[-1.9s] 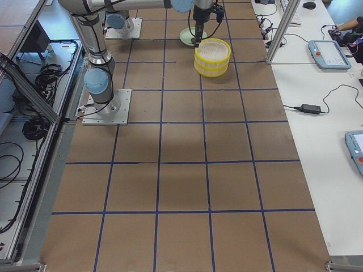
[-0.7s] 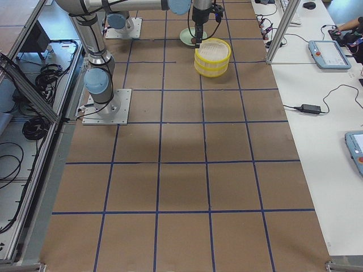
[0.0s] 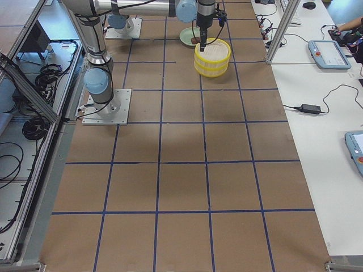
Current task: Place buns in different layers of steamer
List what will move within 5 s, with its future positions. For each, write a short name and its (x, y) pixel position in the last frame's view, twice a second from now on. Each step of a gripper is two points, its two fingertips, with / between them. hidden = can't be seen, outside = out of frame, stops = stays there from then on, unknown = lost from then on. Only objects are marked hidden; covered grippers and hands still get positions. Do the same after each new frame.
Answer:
yellow steamer layer with white liner: (213, 54) (213, 54) (213, 54) (213, 54) (213, 54) (215, 53) (216, 54) (216, 65) (217, 74) stops
robot's left gripper: (192, 7)/(191, 13) (193, 18)/(193, 24) (196, 26)/(197, 33) (198, 30)/(199, 35) (199, 32)/(199, 33) (201, 23)/(201, 23) (202, 23)/(202, 24) (207, 33)/(207, 33) (209, 47)/(210, 48) (208, 43)/(211, 47) (207, 42)/(212, 47)
robot's right gripper: (204, 42)/(204, 52) (213, 53)/(214, 62) (214, 57)/(215, 66) (214, 61)/(215, 69) (215, 64)/(216, 69) (214, 65)/(214, 66) (216, 65)/(216, 66) (219, 78)/(219, 79) (218, 85)/(218, 86) stops

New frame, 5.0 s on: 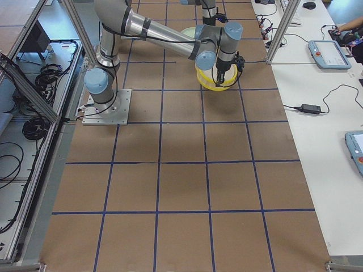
yellow steamer layer with white liner: (217, 75) (216, 71) (216, 68) (216, 61) (215, 54) stops
robot's left gripper: (207, 42)/(212, 47) (207, 42)/(211, 47) (206, 32)/(207, 39) (196, 35)/(196, 41) (196, 37)/(196, 41) (203, 33)/(203, 34) (205, 27)/(206, 27) stops
robot's right gripper: (217, 85)/(217, 86) (217, 85)/(217, 86) (216, 80)/(215, 81) (214, 68)/(213, 69) (212, 63)/(211, 64) stops

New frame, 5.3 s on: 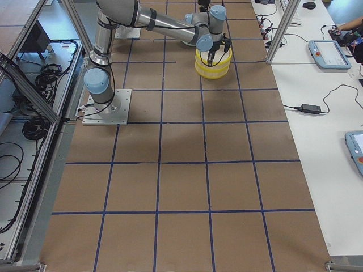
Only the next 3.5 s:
robot's left gripper: (204, 26)/(205, 26) (206, 27)/(206, 27) (208, 34)/(209, 35) (206, 33)/(213, 34) (208, 26)/(213, 28) (202, 5)/(204, 9) outside outside
robot's right gripper: (210, 66)/(209, 67) (213, 58)/(211, 65) (211, 43)/(210, 54) (202, 36)/(201, 46) (201, 37)/(200, 48) (200, 36)/(200, 47) (197, 34)/(198, 45) (197, 34)/(198, 45)

